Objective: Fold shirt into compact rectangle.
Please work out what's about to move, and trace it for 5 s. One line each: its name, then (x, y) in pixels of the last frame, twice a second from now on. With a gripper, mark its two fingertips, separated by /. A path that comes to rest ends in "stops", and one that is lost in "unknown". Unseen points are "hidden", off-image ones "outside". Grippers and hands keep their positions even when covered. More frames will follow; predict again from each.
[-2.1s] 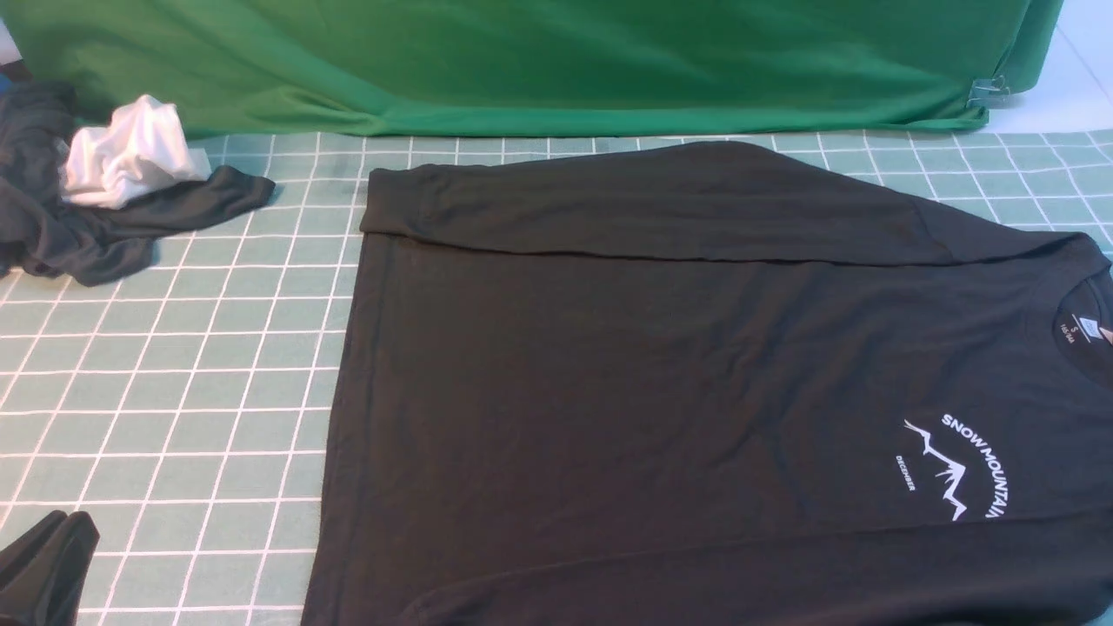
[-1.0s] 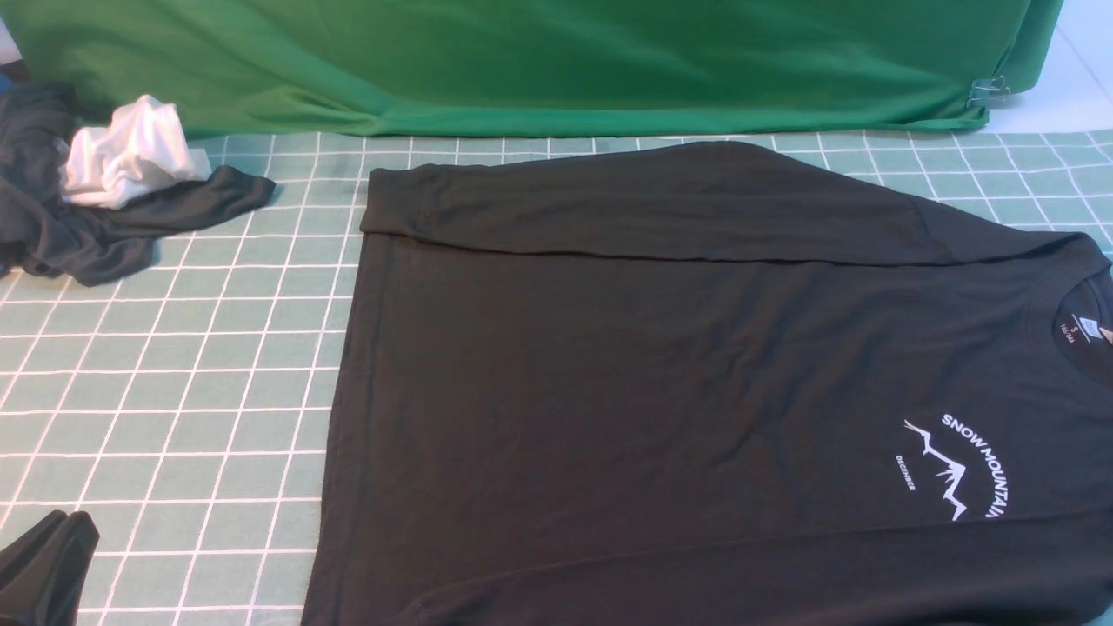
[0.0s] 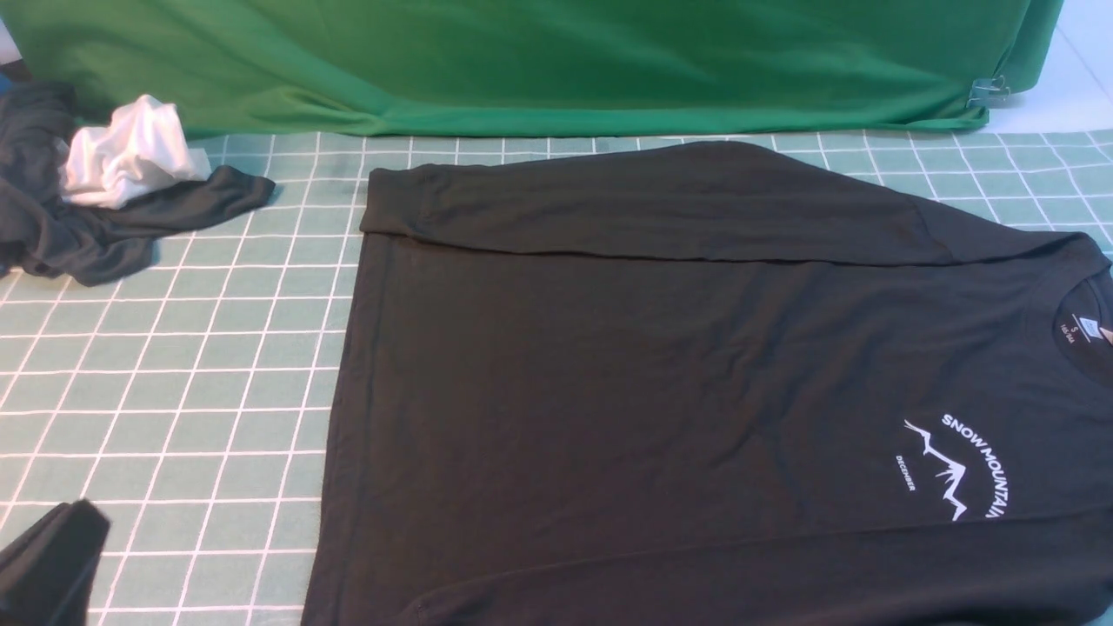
robot's left gripper: (75, 521)/(77, 521) (89, 494)/(89, 493) (168, 427)/(170, 426) outside (346, 624)/(405, 621) outside (376, 611)/(378, 611) outside outside (382, 543)/(385, 543) (352, 293)/(354, 293)

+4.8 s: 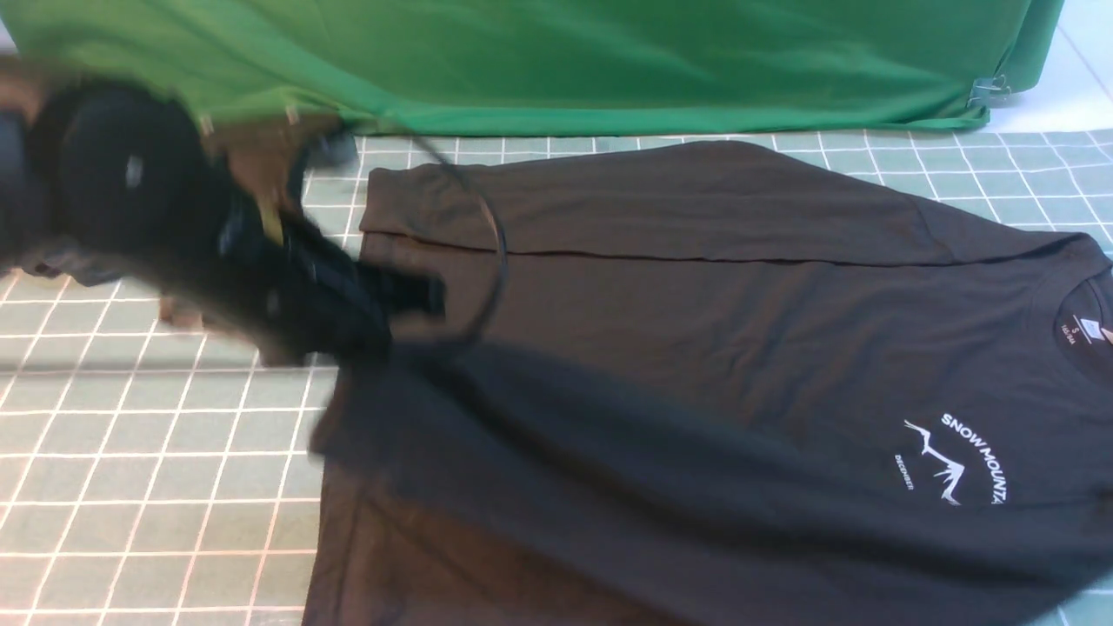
robot's left gripper: (365, 345)/(368, 345) (344, 346)/(352, 345) (349, 216)/(391, 199) (418, 236)/(448, 214) (437, 224)/(438, 223) (421, 157)/(422, 156) (367, 377)/(369, 377) (354, 423)/(378, 417) (262, 393)/(331, 386) outside outside

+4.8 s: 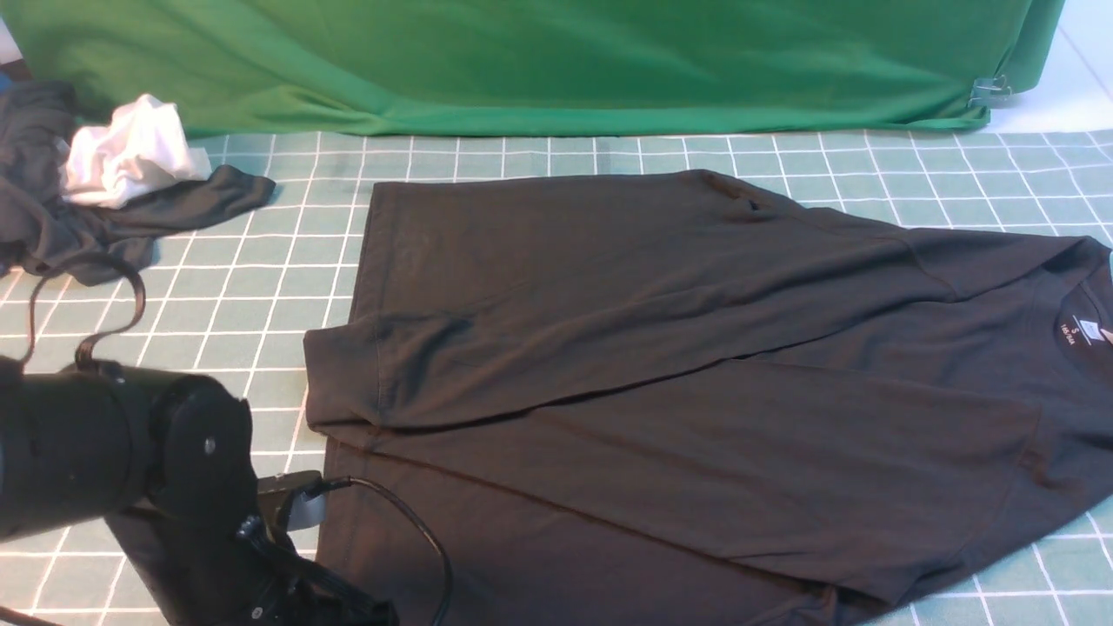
black long-sleeve shirt: (687, 407) (687, 407) (687, 407) (681, 414) (678, 417) (679, 417) (682, 419) (690, 436) (704, 419) (712, 387) (717, 343)
robot's left gripper: outside outside (322, 620)/(324, 620) outside outside outside (265, 609)/(267, 609) outside (268, 448)/(270, 448) (334, 305)/(335, 304) (372, 227)/(374, 226)
robot's right gripper: outside outside (1055, 420)/outside outside/(886, 549) outside/(876, 567) (837, 611)/(866, 530) (859, 596)/(862, 587) outside (900, 571)/(905, 564) (873, 427)/(879, 422) (823, 302)/(829, 299)

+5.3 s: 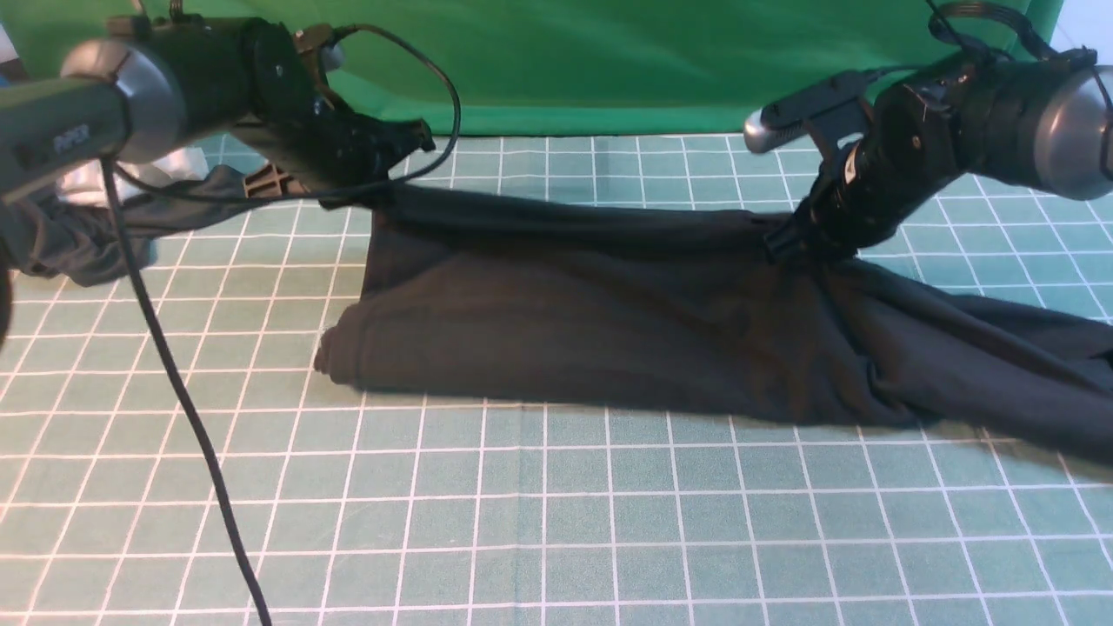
robot's left gripper: (380, 197)/(382, 197) (376, 186)/(390, 180) (308, 119)/(344, 109) (377, 125)/(378, 125) (371, 160)/(373, 159) stops
robot's right gripper: (816, 247)/(822, 244) (759, 208)/(798, 189) (806, 211)/(808, 210) (725, 186)/(727, 185) (920, 140)/(922, 140) outside (1097, 420)/outside (1104, 413)/outside outside outside outside

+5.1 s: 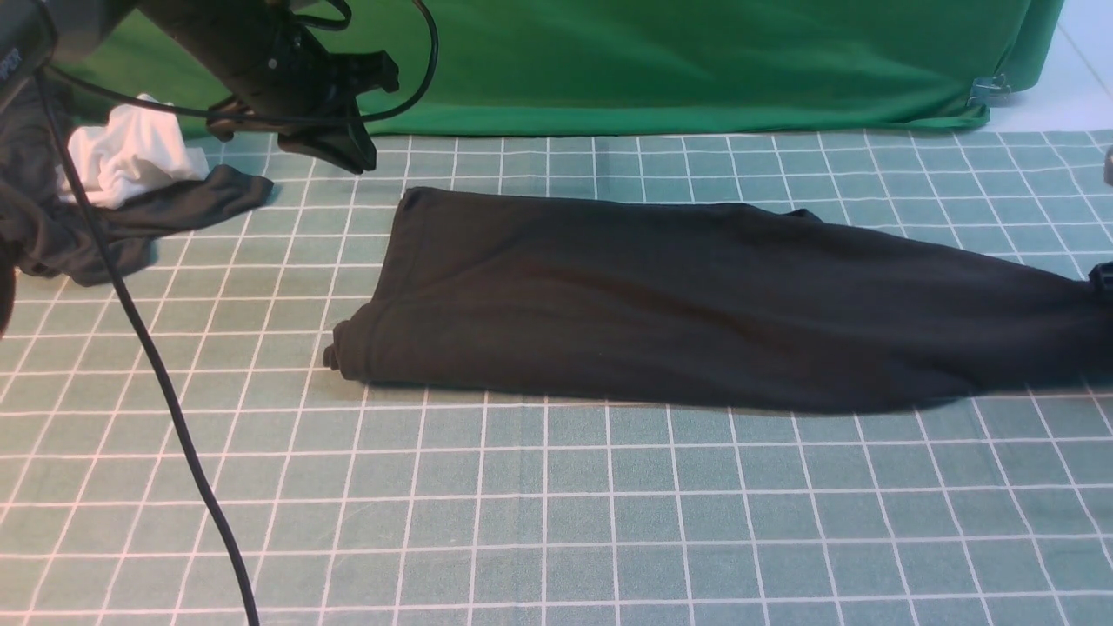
black long-sleeve shirt: (706, 304) (706, 304) (706, 304) (708, 306) (695, 326) (684, 424) (737, 453) (772, 454) (755, 445) (715, 461) (715, 459)
robot's left gripper: (365, 161)/(367, 161) (339, 179)/(346, 178) (318, 324)/(365, 311) (344, 363)/(397, 344) (358, 357)/(364, 355) (312, 526)/(320, 524) (309, 516)/(359, 500) (319, 300)/(385, 278) (322, 271)/(383, 250) stops
robot's right gripper: outside outside outside outside outside outside outside outside (850, 257)/(857, 258) (466, 410)/(541, 401) (892, 166)/(896, 164)

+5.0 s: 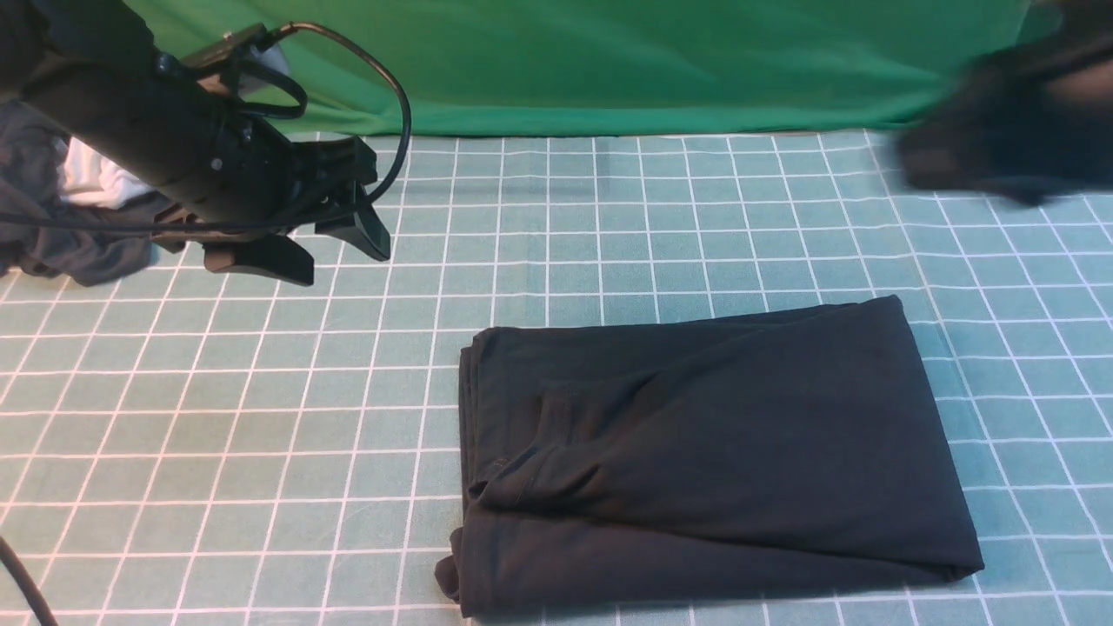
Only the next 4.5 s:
robot's left gripper: (316, 268)/(378, 248) (316, 266)/(377, 247) (341, 259)/(350, 256) (344, 258)/(346, 258) (343, 258)/(344, 258) (324, 241)/(326, 241) (202, 199)/(204, 199) (72, 367)/(75, 367) (45, 409)/(47, 409) (13, 408)/(15, 408)
robot's right gripper: (892, 166)/(896, 164) outside outside outside outside outside stops

